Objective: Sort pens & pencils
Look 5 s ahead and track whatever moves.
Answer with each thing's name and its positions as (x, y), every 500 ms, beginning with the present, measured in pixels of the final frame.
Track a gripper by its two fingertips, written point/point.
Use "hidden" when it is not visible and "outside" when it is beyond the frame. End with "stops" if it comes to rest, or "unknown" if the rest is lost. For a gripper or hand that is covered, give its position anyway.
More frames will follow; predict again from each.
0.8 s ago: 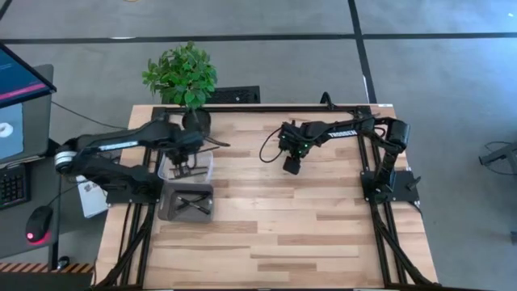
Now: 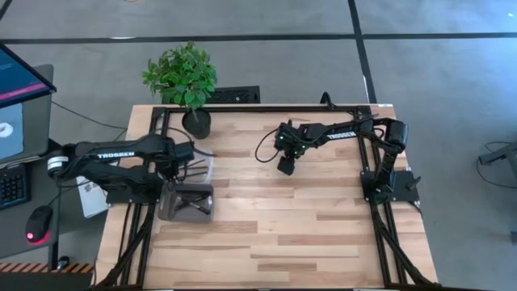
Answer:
robot's left gripper: (172, 174)/(172, 174) (170, 174)/(171, 176) (189, 141)/(191, 144) (193, 108)/(195, 110) (183, 120)/(186, 122) (189, 131)/(191, 133) stops
robot's right gripper: (280, 163)/(283, 155) (280, 163)/(283, 154) (274, 141)/(276, 131) (298, 112)/(301, 101) (320, 121)/(324, 111) (331, 129)/(336, 119) (334, 134)/(339, 124) stops

